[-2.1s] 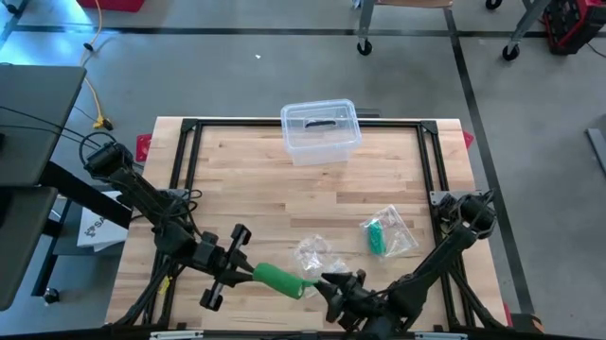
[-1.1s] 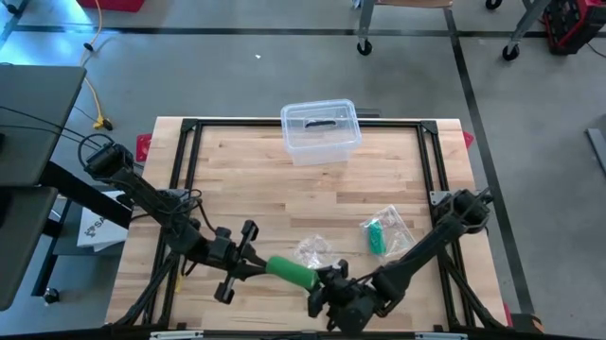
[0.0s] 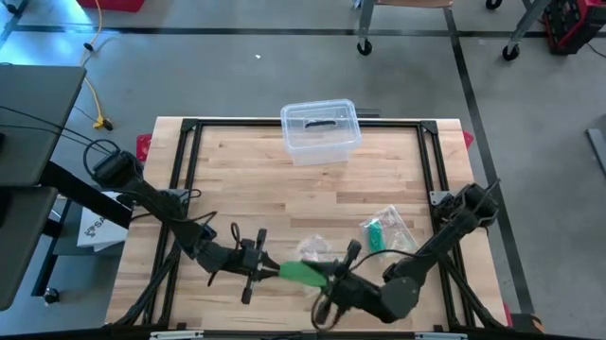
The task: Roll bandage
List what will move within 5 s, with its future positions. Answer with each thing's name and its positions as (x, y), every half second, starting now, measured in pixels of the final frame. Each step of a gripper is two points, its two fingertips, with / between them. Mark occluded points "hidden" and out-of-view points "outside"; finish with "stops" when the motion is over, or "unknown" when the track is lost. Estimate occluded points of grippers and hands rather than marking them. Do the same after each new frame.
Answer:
green bandage roll: (303, 274) (286, 300) (279, 308) (277, 309) (287, 290) (295, 284) (302, 279) stops
robot's left gripper: (288, 274)/(288, 274) (261, 319)/(261, 319) (254, 317)/(254, 318) (260, 304)/(260, 304) (270, 286)/(270, 286) (285, 267)/(285, 267) (285, 277)/(285, 278) (280, 281)/(280, 282) (281, 280)/(281, 281) (283, 278)/(283, 278) (285, 275)/(285, 275)
robot's right gripper: (301, 263)/(301, 263) (293, 261)/(293, 261) (291, 288)/(291, 283) (301, 278)/(305, 264) (320, 293)/(316, 296) (317, 280)/(310, 287) (316, 271)/(309, 278) (316, 274)/(309, 278) (315, 270)/(306, 276) (324, 266)/(314, 276) (314, 263)/(304, 272)

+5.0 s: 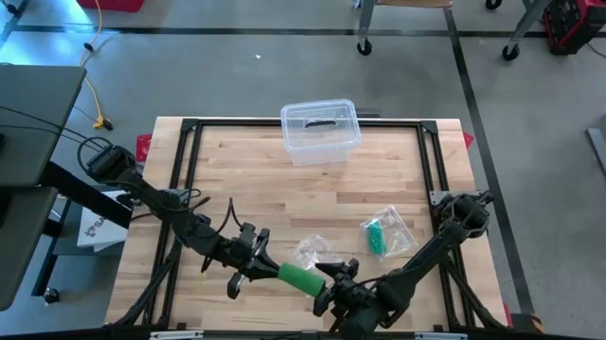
green bandage roll: (302, 280) (300, 275) (297, 271) (289, 281) (288, 285) (289, 283) (288, 283) (287, 283) (286, 283) (286, 278) (303, 281)
robot's left gripper: (285, 275)/(285, 275) (286, 272)/(285, 273) (287, 260)/(287, 260) (271, 281)/(271, 282) (271, 283)/(271, 284) (272, 282)/(272, 283) (272, 282)/(272, 282) (269, 290)/(269, 291) (270, 286)/(270, 287) (272, 274)/(271, 283) (264, 260)/(262, 278)
robot's right gripper: (314, 263)/(304, 272) (299, 272)/(296, 275) (284, 299)/(284, 299) (298, 267)/(298, 267) (289, 260)/(289, 260) (312, 282)/(319, 273) (306, 326)/(310, 313) (297, 314)/(300, 301) (299, 293)/(304, 283) (301, 288)/(302, 287) (303, 285)/(303, 285)

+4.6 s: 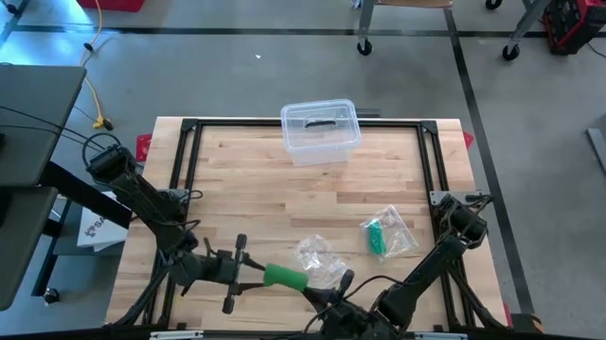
green bandage roll: (286, 277) (307, 282) (312, 284) (307, 287) (306, 289) (307, 289) (305, 286) (299, 279) (298, 276) (298, 272) (299, 270)
robot's left gripper: (272, 272)/(270, 284) (264, 261)/(261, 278) (270, 275)/(265, 291) (283, 295)/(275, 306) (283, 289)/(276, 298) (298, 280)/(289, 291) (296, 286)/(290, 294) (291, 264)/(288, 270) stops
robot's right gripper: (301, 288)/(301, 288) (303, 285)/(303, 285) (299, 270)/(299, 270) (308, 283)/(308, 283) (309, 274)/(309, 274) (311, 280)/(311, 280) (313, 284)/(313, 284) (321, 297)/(323, 289) (317, 277)/(320, 267) (316, 276)/(320, 265) (307, 267)/(309, 260)

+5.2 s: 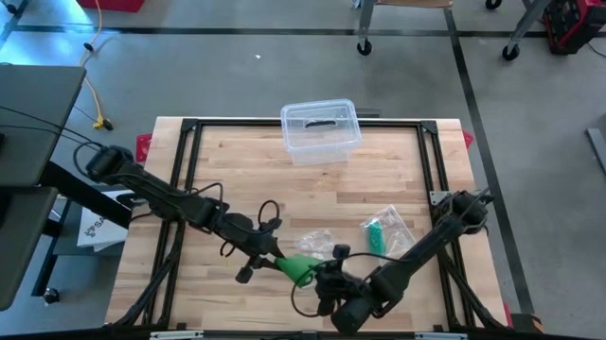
green bandage roll: (299, 269) (297, 260) (298, 223) (282, 247) (283, 262) (284, 265) (284, 267) (285, 270) (298, 280) (305, 285) (302, 290)
robot's left gripper: (287, 264)/(284, 270) (285, 248)/(283, 255) (286, 225)/(286, 231) (275, 240)/(275, 246) (278, 255)/(277, 260) (278, 260)/(276, 266) (278, 264)/(276, 270) (280, 262)/(277, 273) (285, 262)/(280, 278) (286, 257)/(281, 275) (313, 280)/(304, 296)
robot's right gripper: (308, 267)/(309, 266) (302, 299)/(302, 299) (305, 308)/(305, 308) (316, 275)/(317, 274) (303, 273)/(306, 262) (299, 273)/(300, 264) (298, 275)/(297, 267) (297, 272)/(297, 271) (317, 284)/(317, 284) (325, 293)/(325, 293) (322, 297)/(322, 297)

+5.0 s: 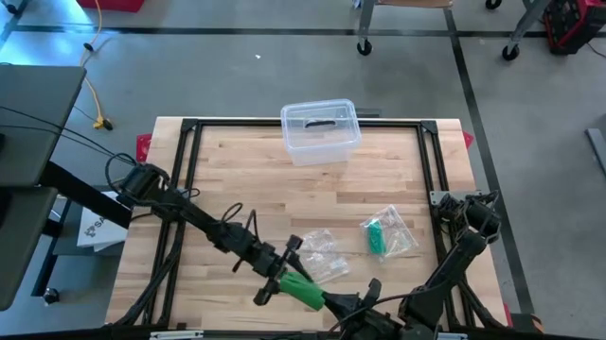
green bandage roll: (302, 290) (303, 290) (298, 281) (303, 288) (244, 329) (245, 301) (272, 241) (275, 224) (273, 216) (277, 213) (286, 213)
robot's left gripper: (313, 282)/(305, 297) (301, 315)/(301, 315) (298, 322)/(298, 322) (322, 282)/(322, 282) outside (269, 299)/(269, 299) (296, 231)/(296, 231) (293, 191)/(293, 191) (284, 206)/(284, 206) (283, 221)/(283, 221) (290, 186)/(293, 189)
robot's right gripper: (322, 297)/(322, 297) (326, 290)/(326, 290) (323, 270)/(323, 270) (323, 293)/(323, 293) (324, 243)/(324, 243) (324, 246)/(324, 246) (337, 248)/(337, 248) (344, 225)/(344, 225) (351, 193)/(351, 193) (362, 176)/(362, 176) (359, 179)/(359, 179)

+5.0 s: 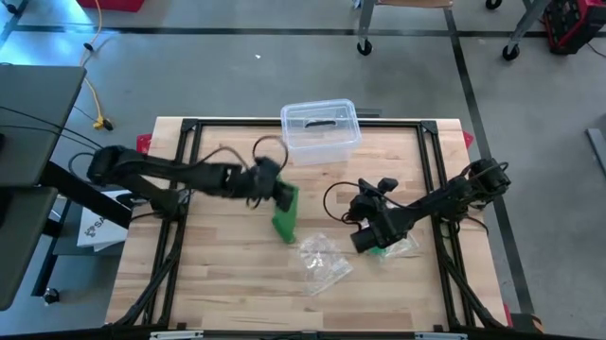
green bandage roll: (286, 213) (314, 188) (319, 185) (319, 185) (320, 186) (321, 189) (322, 192) (320, 196) (318, 200) stops
robot's left gripper: (290, 186)/(293, 189) (315, 164)/(320, 173) (298, 186)/(302, 196) (295, 177)/(300, 186) (315, 183)/(318, 194) (307, 201)/(308, 212) (308, 208)/(307, 220) (309, 215)/(308, 226) (305, 213)/(303, 225) (310, 213)/(307, 225) (310, 215)/(307, 226)
robot's right gripper: (359, 179)/(359, 179) (357, 186)/(357, 186) (338, 223)/(338, 223) (322, 204)/(324, 200) (323, 187)/(329, 181) (342, 191)/(346, 187) (363, 183)/(367, 180) (329, 187)/(332, 183) (330, 196)/(333, 191) (325, 202)/(328, 197) (327, 202)/(330, 197)

